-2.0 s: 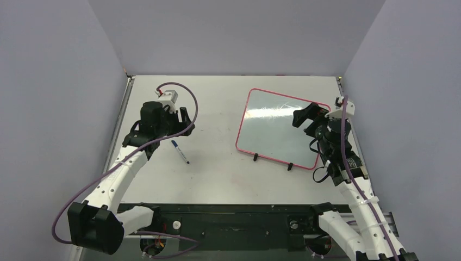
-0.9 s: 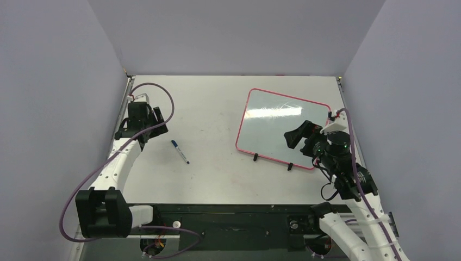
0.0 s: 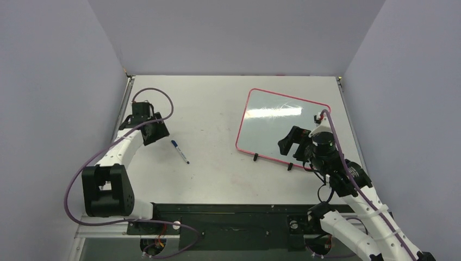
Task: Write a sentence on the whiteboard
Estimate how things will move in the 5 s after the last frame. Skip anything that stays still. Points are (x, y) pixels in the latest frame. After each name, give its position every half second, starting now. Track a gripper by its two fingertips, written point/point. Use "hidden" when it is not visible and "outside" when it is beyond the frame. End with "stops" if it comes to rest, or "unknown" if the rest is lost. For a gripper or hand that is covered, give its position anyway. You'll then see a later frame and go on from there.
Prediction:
white marker pen: (181, 153) (181, 153) (181, 153) (179, 153) (190, 144) (208, 137) (215, 136) (218, 136) (220, 137) stops
blue marker cap: (174, 143) (174, 143) (174, 145) (174, 144) (183, 134) (200, 129) (206, 127) (209, 127) (210, 128) stops
robot's left gripper: (154, 140)/(166, 135) (163, 148)/(173, 143) (169, 146)/(176, 142) (172, 143)/(174, 142) (181, 133)/(182, 132) (196, 127)/(197, 125) (204, 123)/(205, 121) (206, 125)/(207, 123) (203, 129)/(206, 124) (192, 118)/(197, 115) (205, 123)/(207, 124)
robot's right gripper: (279, 143)/(301, 147) (273, 139)/(295, 140) (269, 141)/(290, 141) (265, 138)/(286, 138) (251, 135)/(268, 133) (227, 135)/(241, 133) (216, 133)/(226, 132) (213, 135)/(215, 135) (212, 136)/(214, 136) (221, 138)/(222, 138) (221, 140)/(222, 139)

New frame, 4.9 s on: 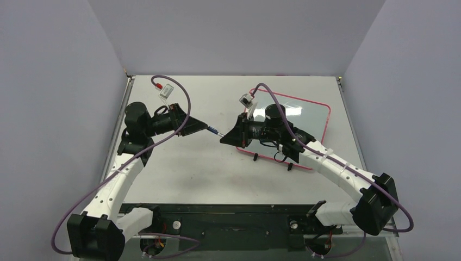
white marker pen: (223, 136) (223, 135) (223, 135) (223, 138) (225, 131) (227, 119) (229, 112) stops
blue marker cap: (212, 130) (212, 129) (212, 130) (212, 132) (214, 127) (214, 116) (216, 109) stops
robot's left gripper: (205, 123)/(207, 124) (208, 125)/(211, 126) (214, 128)/(216, 130) (217, 131)/(218, 131) (218, 125)/(218, 126) (215, 109)/(215, 110) (218, 105)/(218, 105) (221, 106)/(221, 106) stops
robot's right gripper: (221, 140)/(222, 139) (220, 140)/(221, 139) (220, 139)/(220, 138) (219, 141)/(220, 140) (219, 136)/(227, 128) (230, 116)/(234, 111) (229, 112)/(231, 109) (226, 112)/(228, 110) stops

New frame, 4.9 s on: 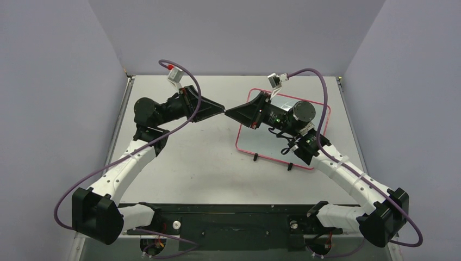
white marker pen: (230, 112) (230, 112) (230, 112) (233, 112) (237, 113) (250, 115) (270, 117) (285, 116) (303, 116) (314, 117) (319, 118)
blue marker cap: (218, 109) (217, 108) (217, 109) (204, 104) (189, 111) (179, 130) (172, 152) (171, 156) stops
robot's left gripper: (224, 106)/(223, 108) (218, 102)/(218, 103) (217, 102)/(217, 103) (205, 99)/(205, 99) (188, 103)/(189, 103) (171, 135)/(173, 134) (169, 153)/(171, 152) (166, 155)/(172, 152) (166, 143)/(175, 139) (202, 129)/(210, 129) (232, 120)/(236, 122)
robot's right gripper: (226, 111)/(226, 111) (228, 111)/(229, 110) (228, 111)/(229, 110) (231, 113)/(231, 112) (237, 113)/(238, 112) (246, 116)/(247, 115) (267, 114)/(269, 114) (280, 114)/(282, 114) (298, 112)/(301, 112) (317, 112)/(320, 112) (314, 114)/(316, 115)

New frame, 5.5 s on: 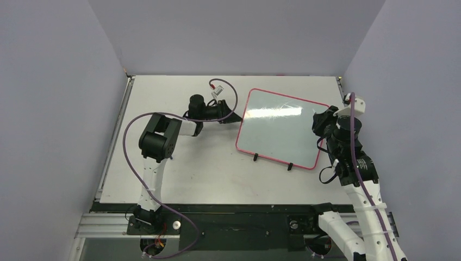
white marker pen: (319, 119) (319, 119) (319, 119) (319, 119) (317, 119) (314, 119) (309, 119) stops
red-framed whiteboard: (283, 128) (283, 128) (280, 130) (276, 132) stops
robot's left gripper: (240, 118)/(242, 119) (247, 123)/(248, 123) (245, 128)/(245, 128) (239, 139)/(240, 139) (235, 136)/(237, 137) (227, 115)/(231, 116) (234, 92)/(238, 95) (246, 103)/(249, 103) (248, 93)/(250, 94) (251, 105)/(253, 105) (251, 109)/(253, 110)
robot's right gripper: (316, 116)/(319, 116) (317, 116)/(319, 117) (317, 116)/(320, 117) (316, 117)/(318, 118) (315, 117)/(317, 118) (312, 117)/(314, 118) (305, 118)/(307, 119) stops

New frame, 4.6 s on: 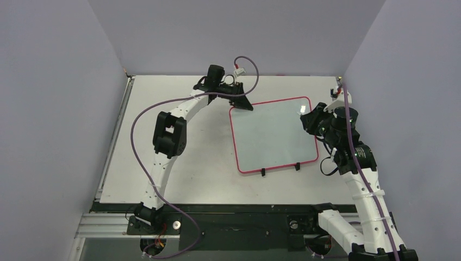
white marker pen: (306, 120) (306, 120) (305, 120) (305, 120) (302, 120) (296, 122) (279, 129) (267, 132) (260, 132) (253, 131) (247, 129)
robot's right gripper: (303, 117)/(305, 117) (303, 117)/(305, 118) (302, 117)/(304, 118) (302, 117)/(304, 118) (301, 117)/(303, 118) (291, 120)/(293, 120) (273, 128)/(275, 127) (263, 131)/(266, 130) (255, 130)/(257, 129) (245, 131)/(247, 131) (243, 126)/(246, 126)

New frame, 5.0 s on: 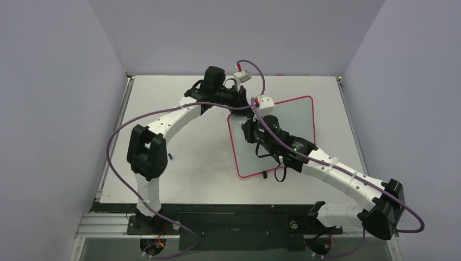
white marker pen: (247, 129) (246, 129) (249, 134) (253, 130) (254, 128) (256, 132) (256, 136) (251, 137) (250, 136) (259, 131) (263, 128)
robot's right gripper: (243, 126)/(245, 126) (243, 127)/(246, 126) (247, 131)/(249, 131) (250, 128)/(252, 128) (251, 124)/(253, 123) (252, 129)/(255, 129) (254, 134)/(256, 134) (248, 139)/(250, 138) (244, 132)/(246, 131) (255, 128)/(257, 128) (259, 126)/(261, 126)

